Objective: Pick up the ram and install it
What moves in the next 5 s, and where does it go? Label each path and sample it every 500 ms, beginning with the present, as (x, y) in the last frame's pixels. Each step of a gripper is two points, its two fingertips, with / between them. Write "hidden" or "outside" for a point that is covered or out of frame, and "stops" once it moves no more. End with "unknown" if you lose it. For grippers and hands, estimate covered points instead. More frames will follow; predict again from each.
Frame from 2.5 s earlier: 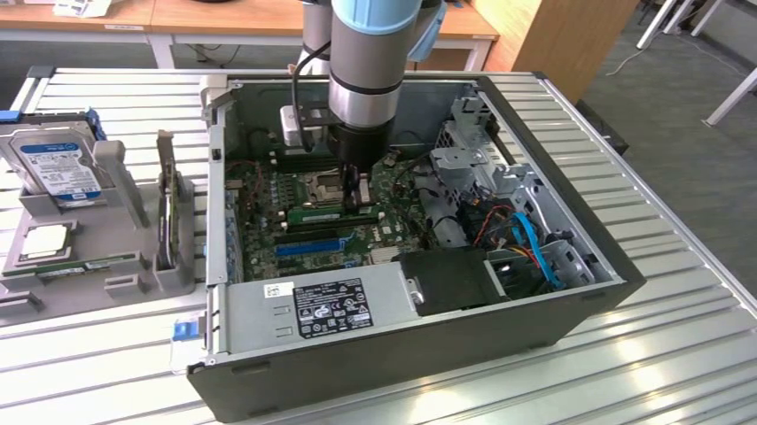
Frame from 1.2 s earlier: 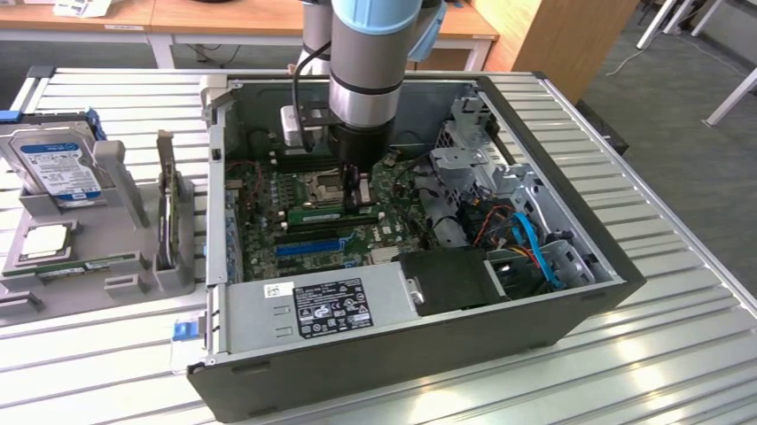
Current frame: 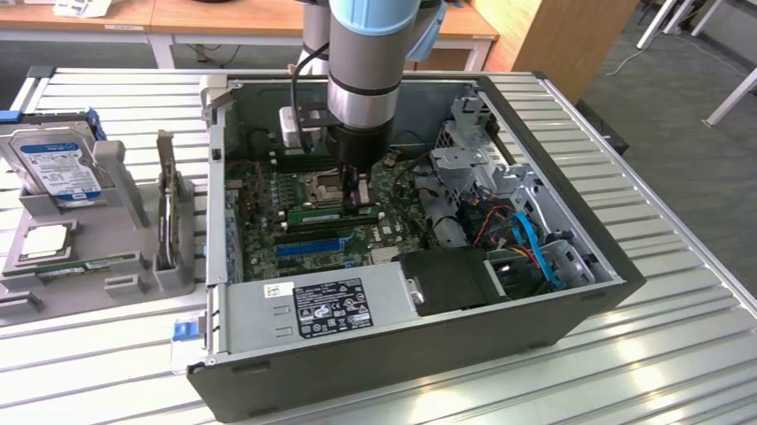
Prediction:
black robot gripper: (350, 215)/(350, 210) (350, 215)/(350, 210) (350, 216)/(350, 211) (349, 217)/(349, 211) (349, 217)/(349, 211) (350, 214)/(350, 207) (351, 209)/(350, 202) (352, 205)/(351, 197) (354, 199)/(352, 191) (355, 192)/(354, 184) (356, 186)/(355, 177)

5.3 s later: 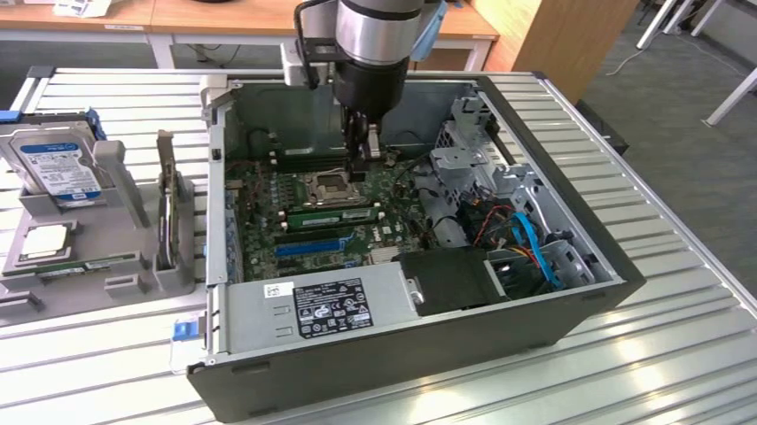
black robot gripper: (357, 182)/(356, 174) (358, 174)/(357, 166) (359, 167)/(358, 158) (359, 162)/(358, 153) stops

